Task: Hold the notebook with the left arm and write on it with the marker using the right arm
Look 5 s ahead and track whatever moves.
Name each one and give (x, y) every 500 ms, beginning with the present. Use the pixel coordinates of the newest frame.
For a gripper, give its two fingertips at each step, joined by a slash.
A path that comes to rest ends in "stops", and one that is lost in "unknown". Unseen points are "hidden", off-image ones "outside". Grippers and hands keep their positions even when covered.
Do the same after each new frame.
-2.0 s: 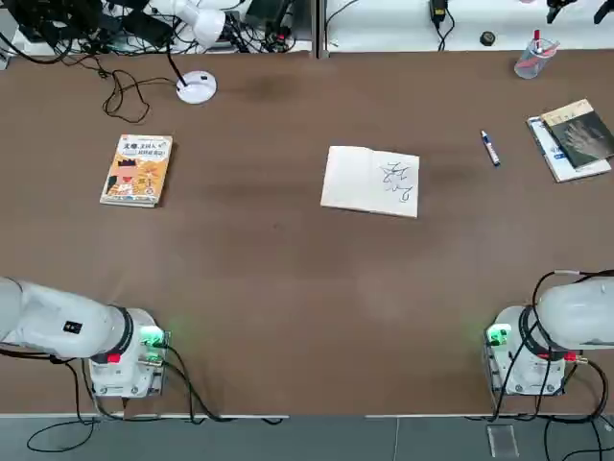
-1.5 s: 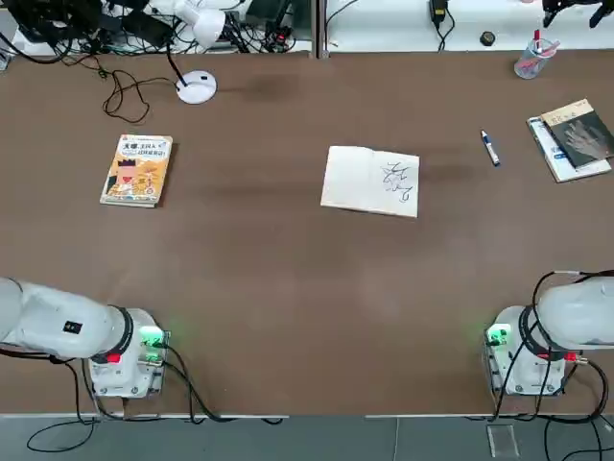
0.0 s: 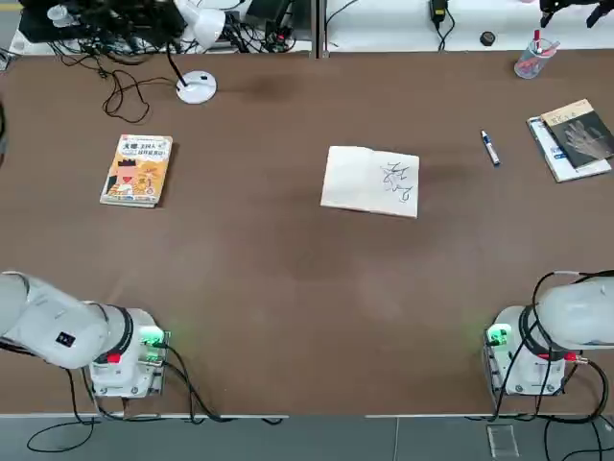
left gripper: (94, 50)/(136, 53) (161, 70)/(203, 71) (228, 91)/(271, 89) (274, 112)/(315, 109) (292, 125)/(331, 121) (301, 133)/(338, 129) (308, 141)/(345, 136) (316, 149)/(351, 143) (318, 153)/(353, 148) (317, 156)/(351, 150) (315, 159)/(349, 153)

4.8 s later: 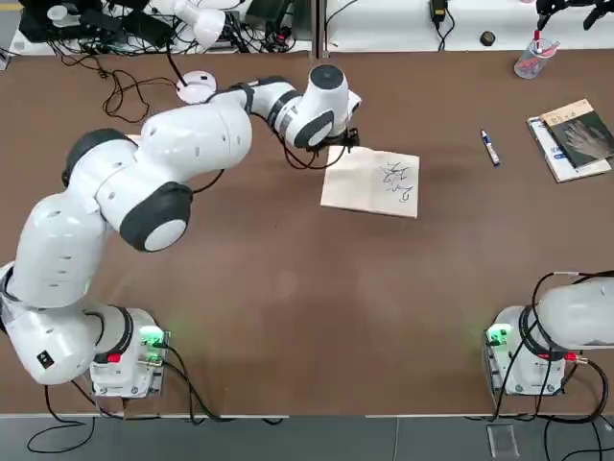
left gripper: (316, 158)/(349, 152) (315, 161)/(348, 155) (314, 163)/(347, 158) (313, 163)/(345, 159) (312, 164)/(343, 160) stops
right gripper: (539, 30)/(586, 29) (539, 30)/(586, 29) (539, 30)/(586, 29) (539, 30)/(586, 29) (539, 30)/(586, 29) (539, 30)/(586, 29) (539, 30)/(586, 29) (540, 30)/(586, 29) (543, 32)/(587, 30) (546, 33)/(588, 30) (545, 42)/(575, 38)

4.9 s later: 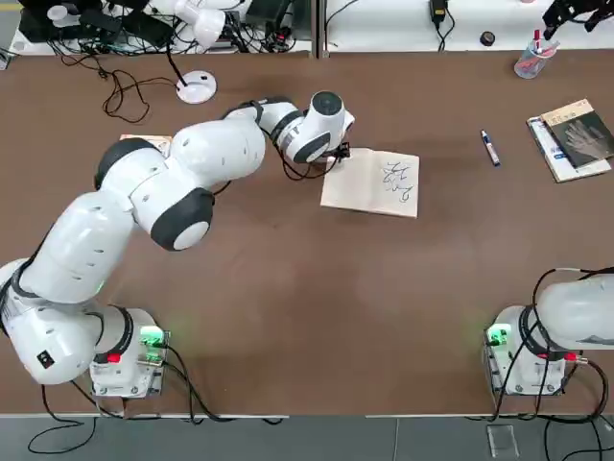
right gripper: (547, 38)/(579, 37) (533, 56)/(558, 49) (515, 80)/(540, 70) (503, 110)/(528, 98) (497, 129)/(522, 118) (492, 142)/(517, 131) (487, 149)/(512, 139) (485, 155)/(509, 143) stops

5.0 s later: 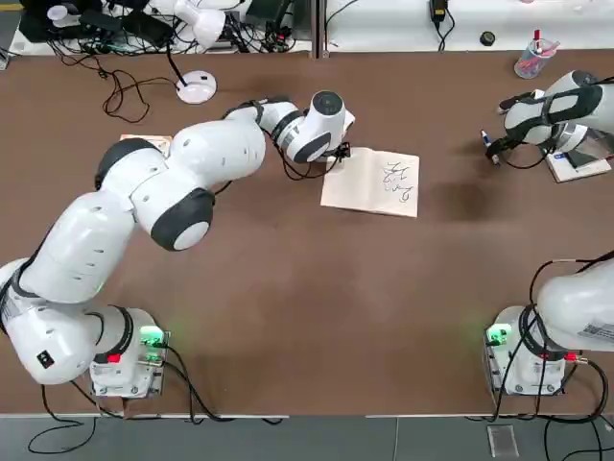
blue and white marker: (490, 148) (490, 148) (490, 148) (490, 148) (491, 148) (495, 147) (496, 146) (476, 144) (440, 131) (429, 130) (419, 132)
right gripper: (487, 157)/(508, 145) (482, 157)/(503, 145) (484, 157)/(500, 147) (486, 155)/(496, 149) (488, 154)/(496, 149) (492, 152)/(500, 148) (494, 151)/(502, 147) (473, 149)/(481, 146) (437, 134)/(445, 133) (423, 128)/(429, 134) (411, 129)/(416, 137)

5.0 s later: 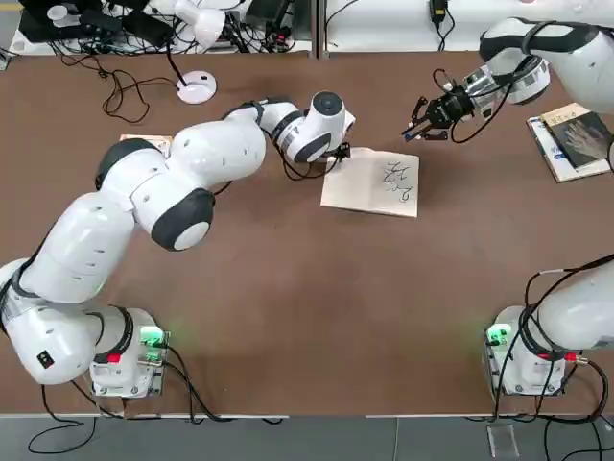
blue and white marker: (419, 132) (406, 140) (397, 149) (398, 153) (399, 156) (399, 159) (398, 161) stops
right gripper: (411, 129)/(416, 137) (401, 137)/(406, 146) (392, 147)/(397, 156) (393, 150)/(398, 159) (394, 153)/(399, 163) (394, 156)/(399, 165) (393, 157)/(398, 167) stops

